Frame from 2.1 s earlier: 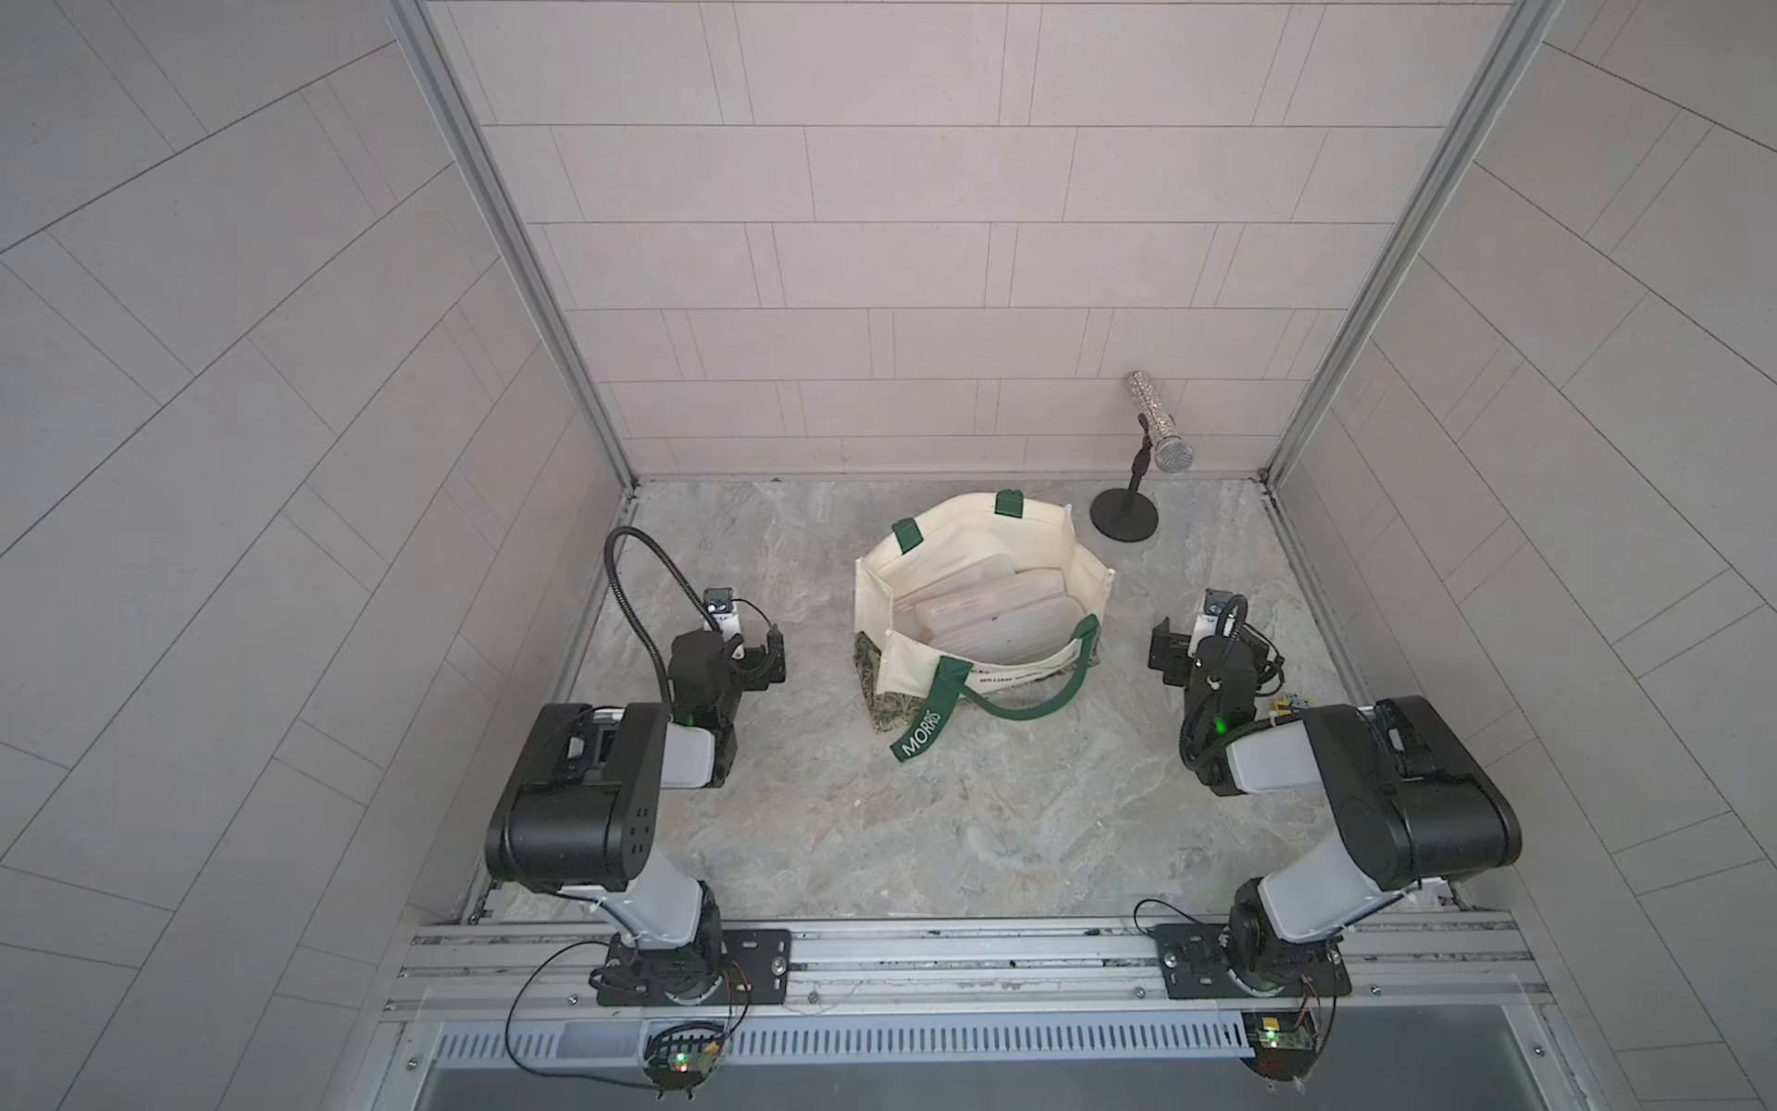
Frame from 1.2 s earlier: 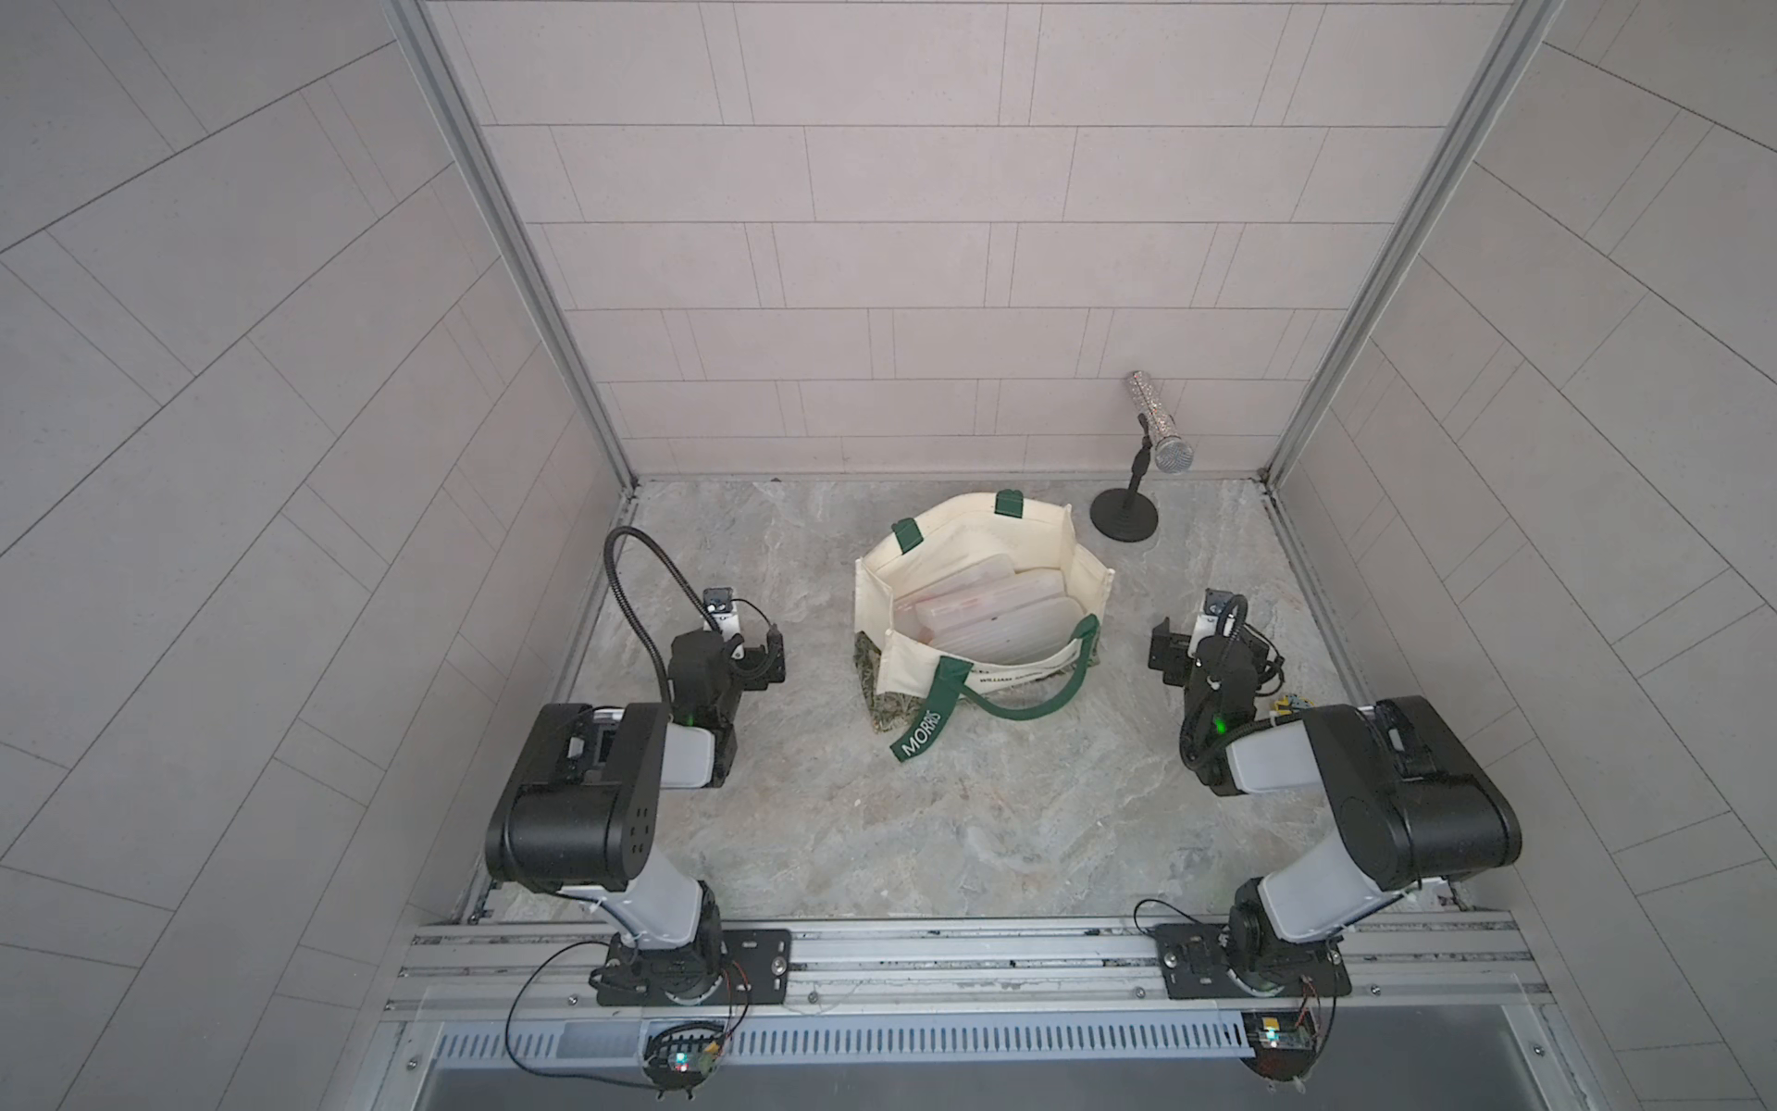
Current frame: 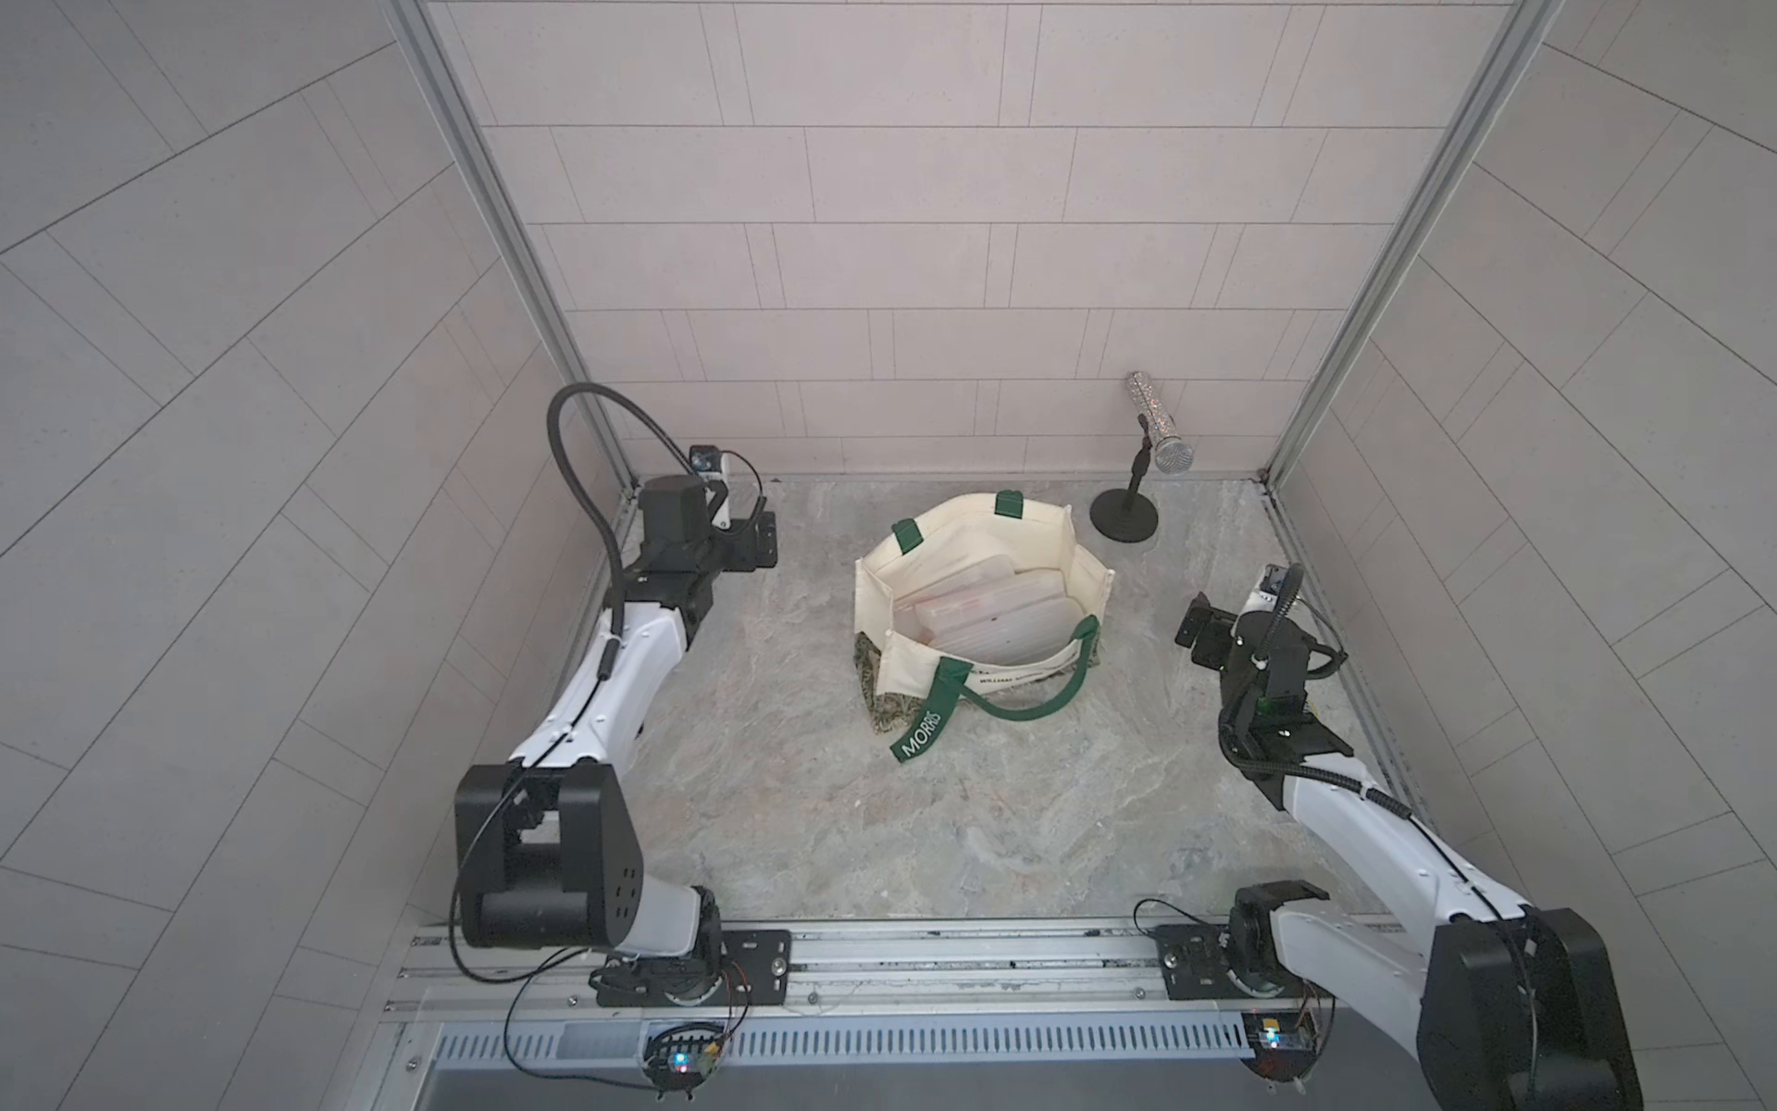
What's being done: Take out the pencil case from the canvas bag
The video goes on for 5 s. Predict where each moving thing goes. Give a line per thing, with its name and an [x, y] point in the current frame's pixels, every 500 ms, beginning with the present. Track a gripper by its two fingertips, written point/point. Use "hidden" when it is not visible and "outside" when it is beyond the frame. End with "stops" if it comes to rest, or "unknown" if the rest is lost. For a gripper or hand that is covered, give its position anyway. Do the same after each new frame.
cream canvas bag with green handles: [980, 605] [980, 605] [980, 605] [980, 605] [980, 605] [958, 598] [921, 586] [905, 582] [889, 576] [891, 596] [897, 622]
clear plastic pencil case with pink clasp: [1011, 633] [1011, 633] [1011, 633] [1011, 633] [1011, 633] [992, 622] [961, 604] [942, 602] [918, 609] [920, 626] [927, 644]
pink pencil case: [989, 600] [989, 600] [989, 600] [989, 600] [989, 600] [968, 592] [934, 578] [917, 575] [893, 575] [897, 587] [908, 603]
translucent grey pencil case: [958, 589] [958, 589] [958, 589] [958, 589] [958, 589] [938, 580] [906, 567] [891, 562] [875, 552] [879, 564] [888, 580]
left gripper: [769, 508]/[769, 522] [838, 486]/[828, 503] [910, 522]/[893, 540] [931, 533]/[914, 550] [926, 538]/[914, 550] [894, 534]/[887, 543] [848, 522]/[842, 530] [838, 513]/[832, 521] [834, 495]/[828, 504] [839, 522]/[835, 531] [847, 561]/[844, 569]
right gripper: [1186, 614]/[1199, 594] [1161, 652]/[1171, 618] [1150, 669]/[1151, 635] [1150, 676]/[1146, 643] [1150, 680]/[1144, 646] [1103, 667]/[1090, 628] [1026, 643]/[1005, 595] [909, 599]/[891, 554] [873, 651]/[863, 613] [879, 672]/[869, 639] [894, 686]/[883, 655]

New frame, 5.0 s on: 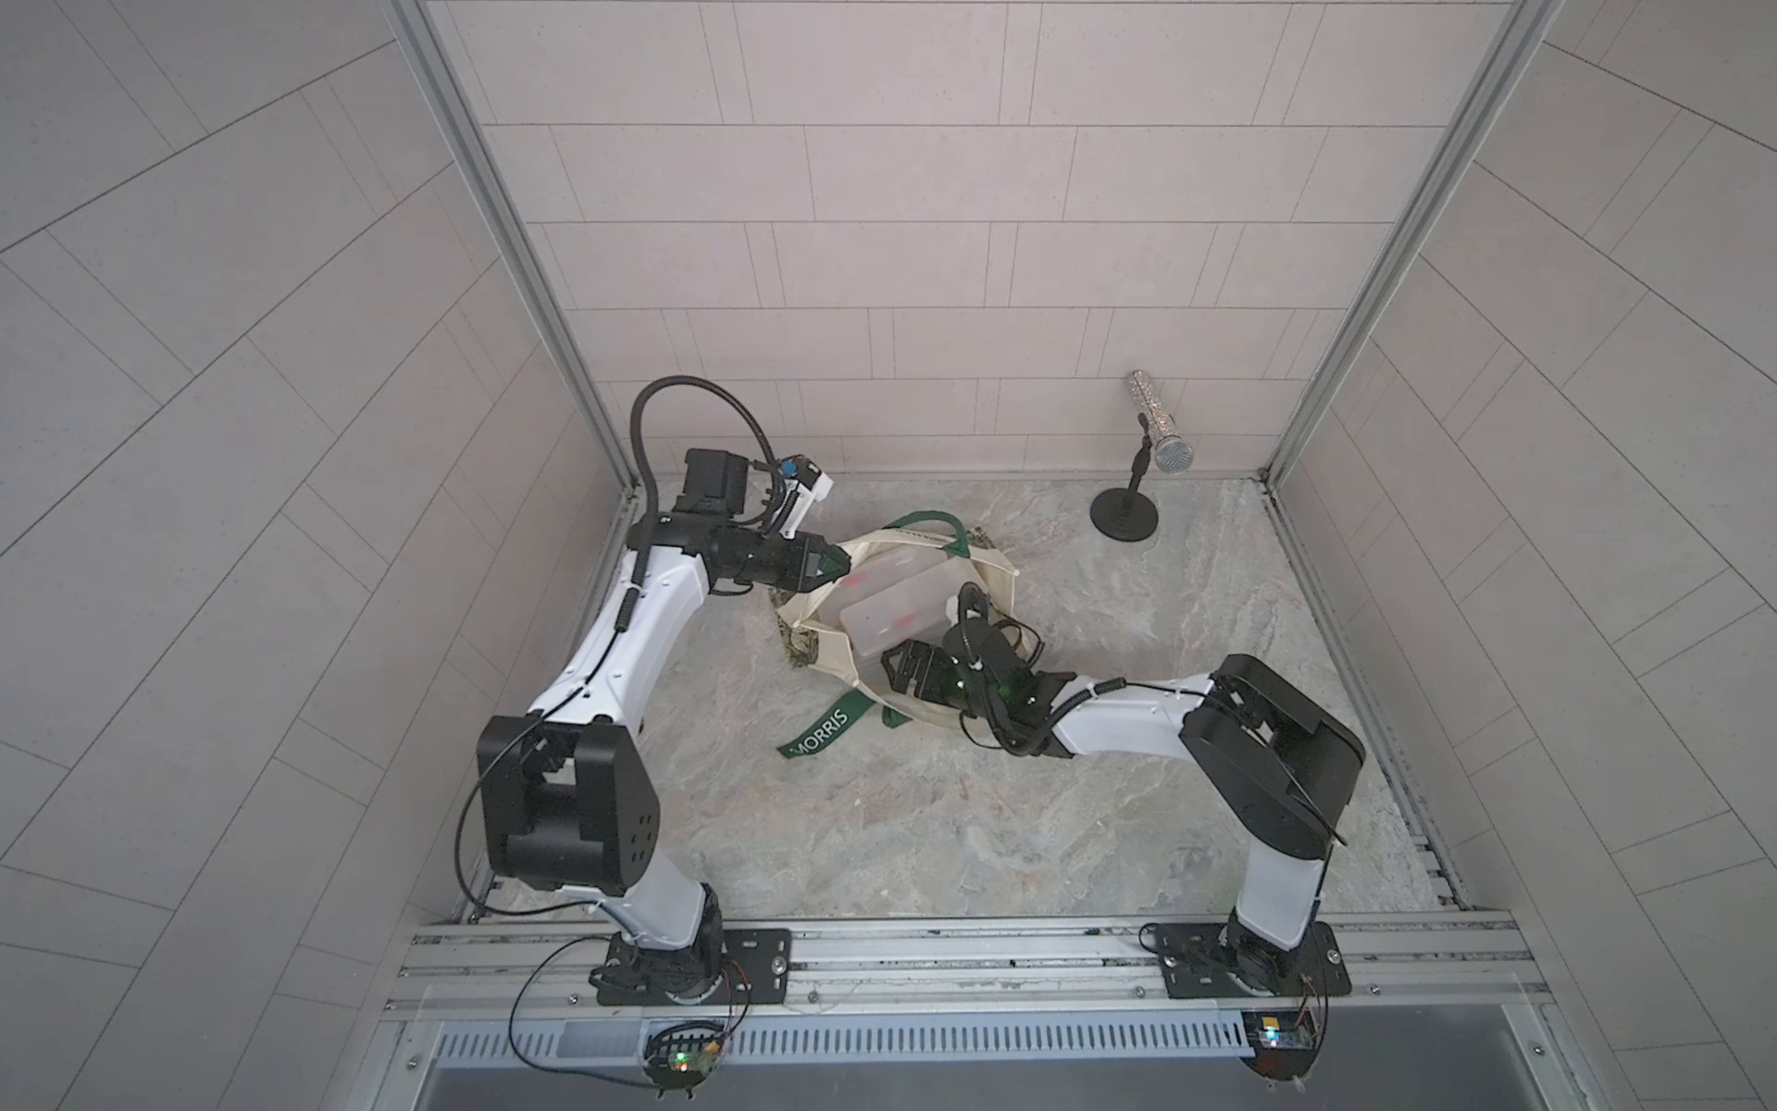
cream canvas bag with green handles: [897, 622] [902, 625] [905, 628] [907, 628] [901, 628] [894, 628] [892, 628] [879, 617] [862, 603] [848, 593] [840, 589]
clear plastic pencil case with pink clasp: [927, 644] [925, 647] [925, 653] [934, 660] [922, 663] [911, 667] [901, 667] [898, 654] [895, 636] [891, 624] [882, 619]
pink pencil case: [908, 603] [919, 603] [925, 600] [925, 618] [911, 622] [902, 625] [895, 623] [885, 615] [873, 606] [862, 600] [852, 599]
translucent grey pencil case: [888, 580] [902, 583] [902, 586] [900, 595] [891, 595] [886, 594] [883, 592] [871, 584] [854, 573] [842, 568] [839, 569]
left gripper: [847, 561]/[844, 569] [852, 564]/[850, 572] [855, 567]/[852, 575] [857, 569]/[855, 577] [854, 569]/[851, 578] [852, 569]/[850, 578] [852, 569]/[850, 578] [840, 556]/[837, 565] [824, 538]/[821, 549] [810, 527]/[807, 538] [806, 522]/[804, 533]
right gripper: [894, 686]/[883, 655] [911, 672]/[897, 639] [922, 655]/[916, 625] [954, 653]/[951, 620] [934, 657]/[927, 624] [914, 672]/[905, 642] [904, 670]/[898, 639] [900, 657]/[892, 627] [896, 640]/[884, 612] [891, 630]/[873, 604] [879, 629]/[856, 603]

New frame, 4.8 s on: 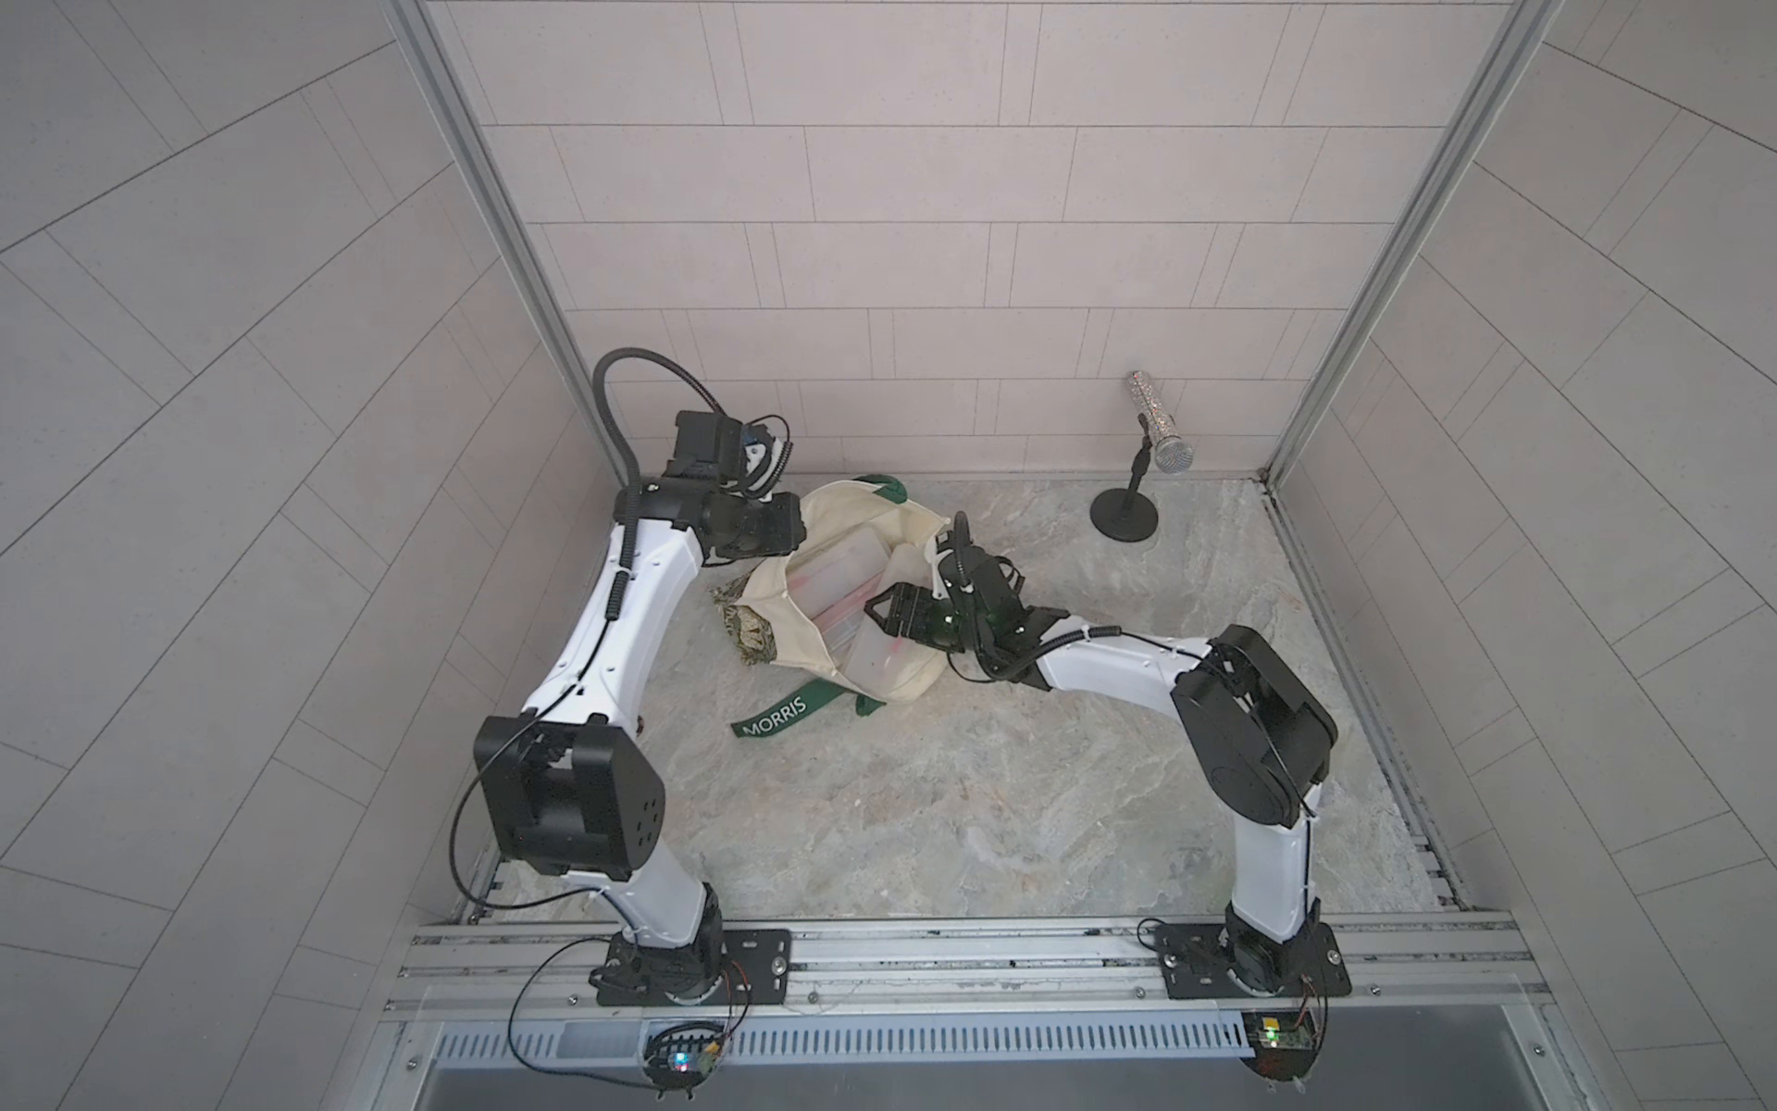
clear plastic pencil case with pink clasp: [886, 622] [877, 614] [891, 605] [916, 599] [955, 591] [992, 590] [1025, 580] [1072, 586] [1132, 596] [1153, 618] [1171, 631]
right gripper: [886, 630]/[863, 605] [869, 628]/[844, 600] [887, 628]/[864, 598] [908, 628]/[885, 593] [942, 622]/[922, 585] [975, 622]/[959, 587] [1002, 608]/[991, 575] [1047, 605]/[1041, 572] [1104, 605]/[1104, 572] [1124, 620]/[1132, 585] [1141, 623]/[1155, 587]

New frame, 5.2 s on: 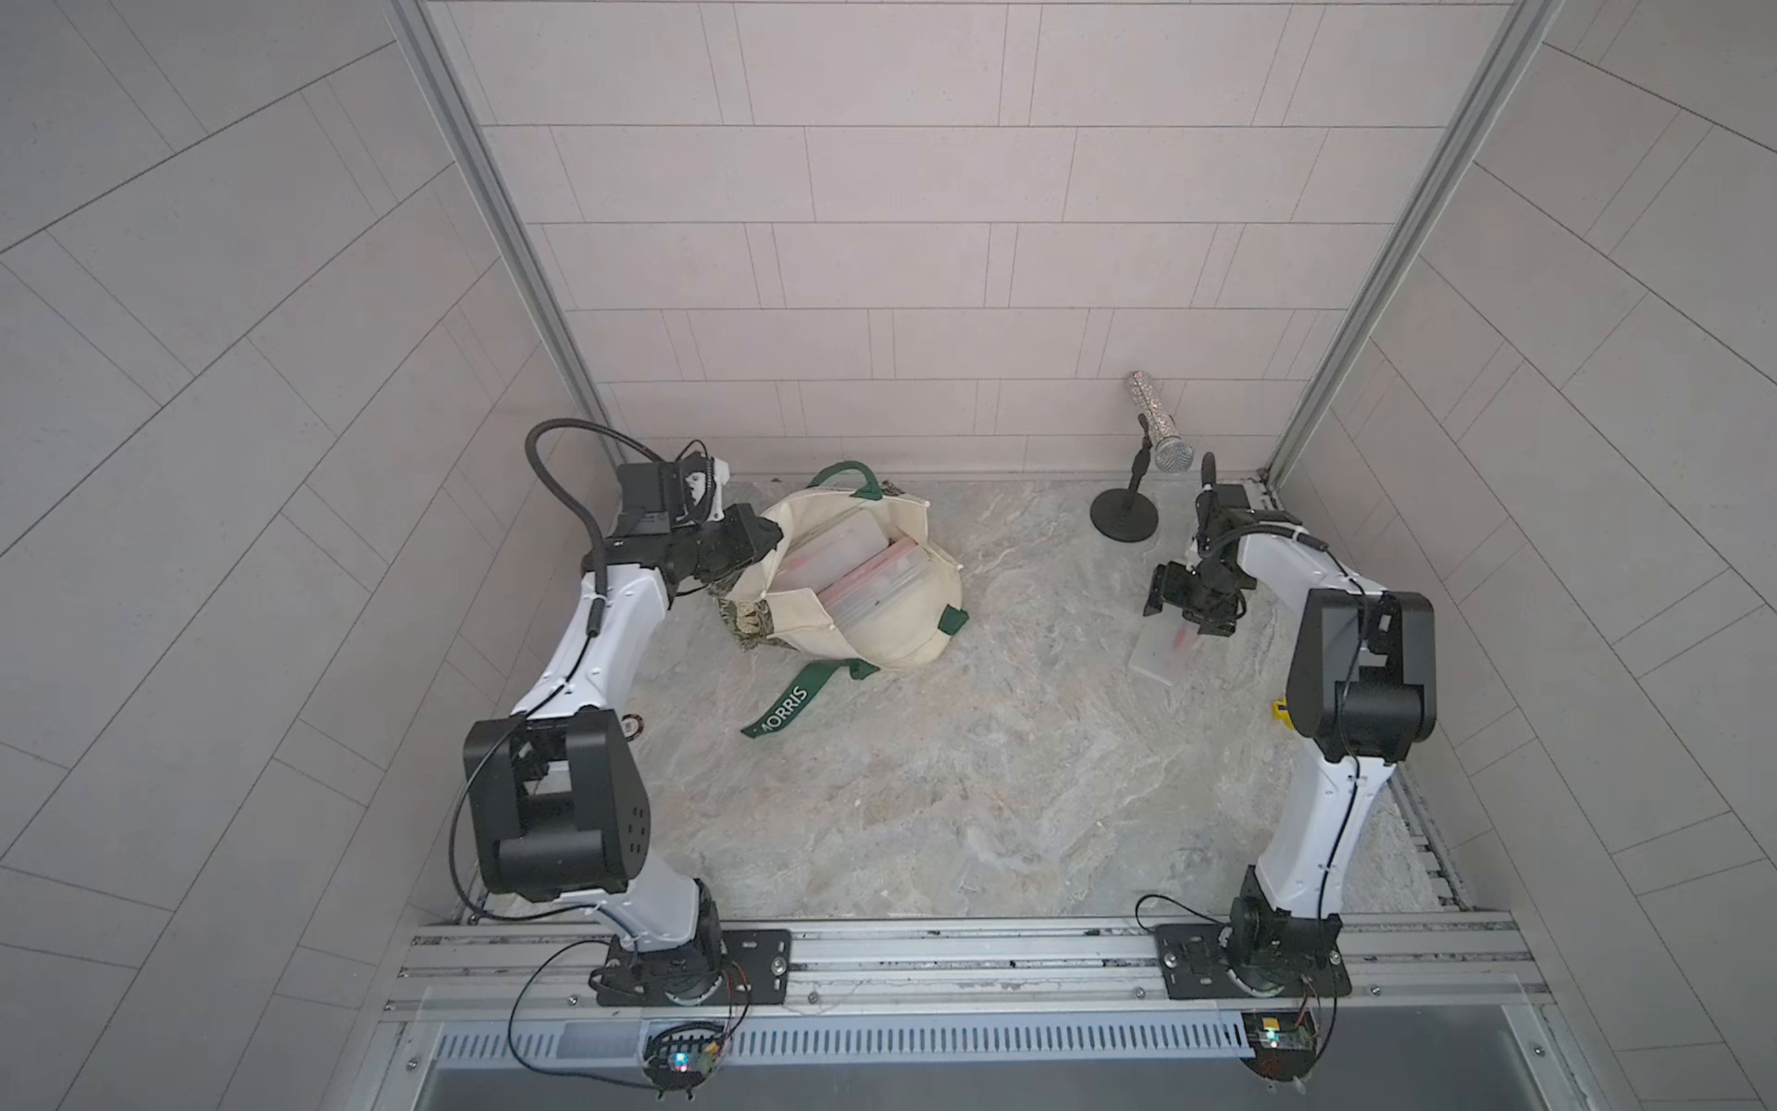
right gripper: [1147, 614]/[1161, 578] [1144, 601]/[1158, 565] [1143, 600]/[1156, 563] [1147, 610]/[1160, 571] [1147, 611]/[1164, 570] [1134, 620]/[1149, 577] [1083, 632]/[1089, 592] [1014, 651]/[1012, 607] [945, 669]/[936, 623] [903, 680]/[892, 635] [882, 665]/[873, 625]

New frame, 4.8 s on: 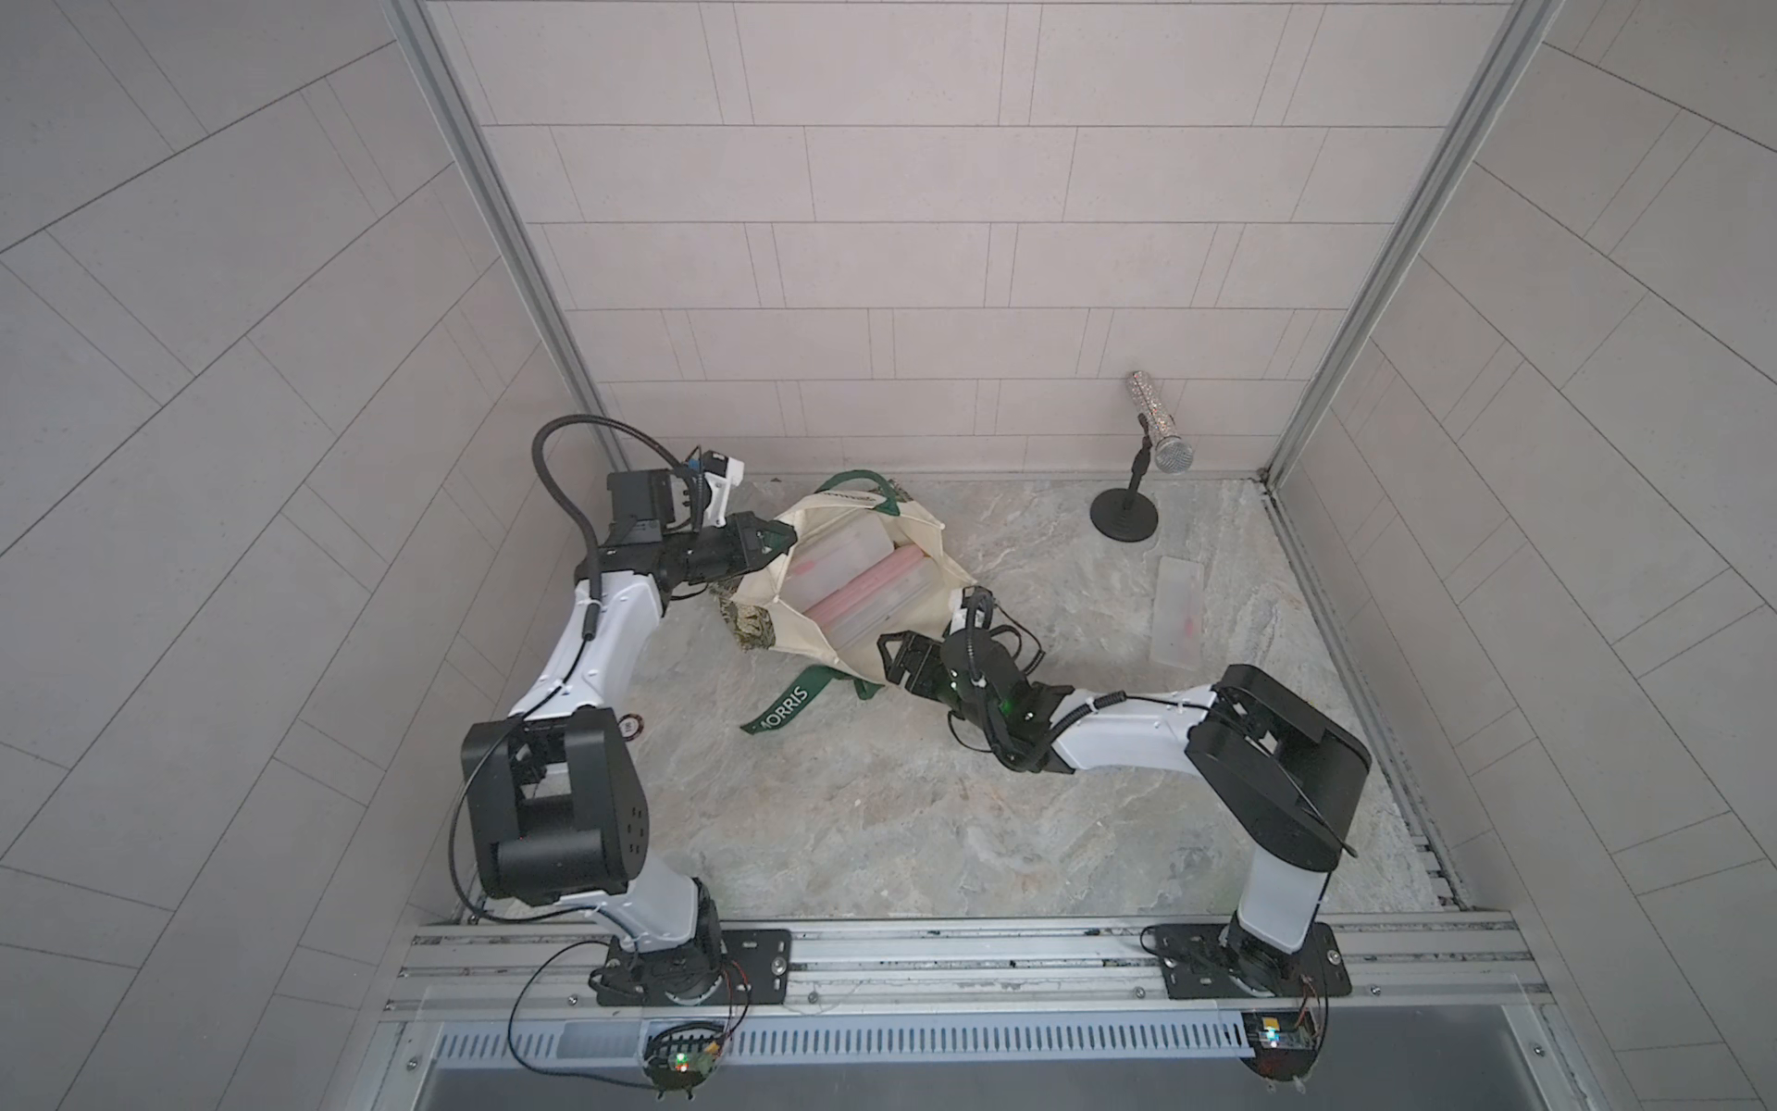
right gripper: [891, 680]/[880, 639] [869, 642]/[863, 605] [861, 642]/[858, 608] [856, 644]/[851, 613] [844, 638]/[838, 607] [841, 634]/[829, 601] [850, 633]/[836, 595] [864, 675]/[854, 643] [850, 673]/[839, 646] [844, 622]/[830, 594] [850, 639]/[841, 612]

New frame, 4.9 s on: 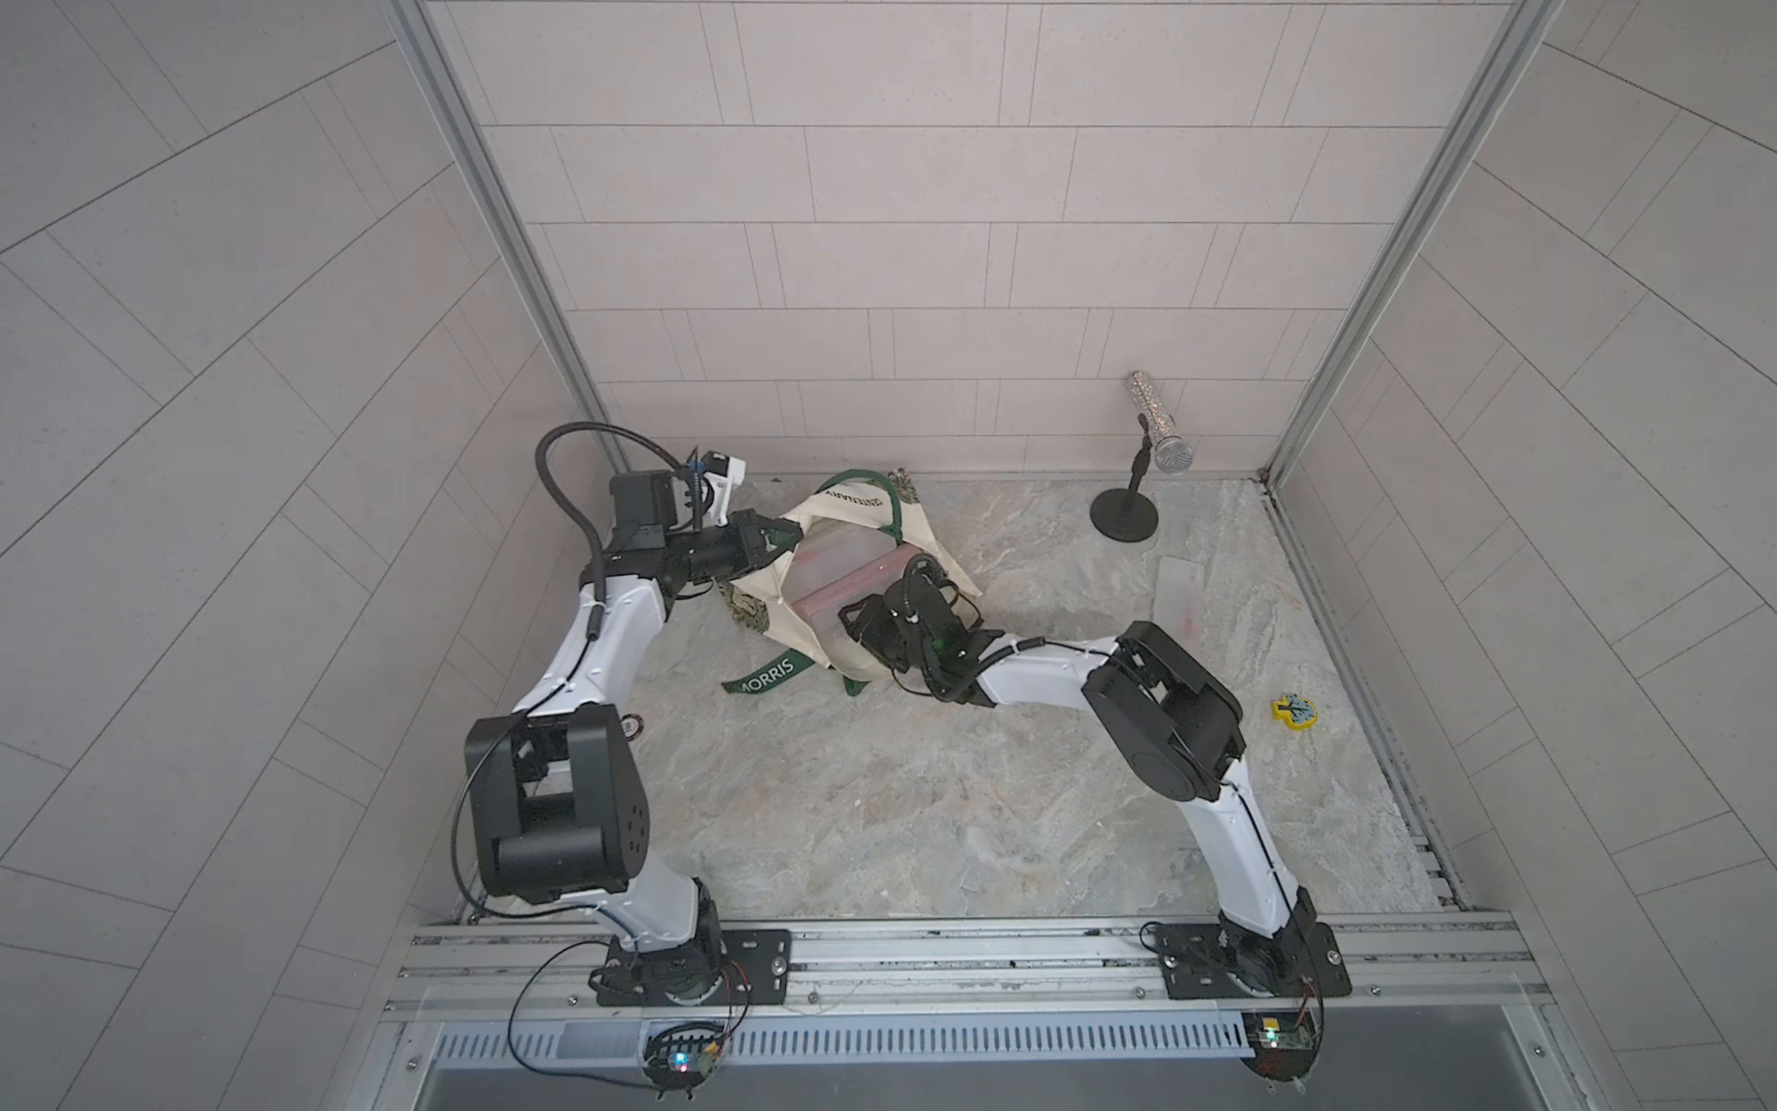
frosted white pencil case: [875, 617] [872, 617] [875, 611] [885, 608] [897, 613] [906, 617] [909, 618] [911, 619] [918, 621] [926, 622] [945, 637]
right gripper: [850, 636]/[841, 608] [850, 650]/[839, 628] [858, 653]/[844, 630] [889, 661]/[875, 636] [896, 671]/[881, 646] [900, 677]/[883, 651] [901, 674]/[885, 648] [905, 675]/[888, 647] [918, 690]/[900, 661] [930, 705]/[911, 675] [957, 719]/[933, 686]

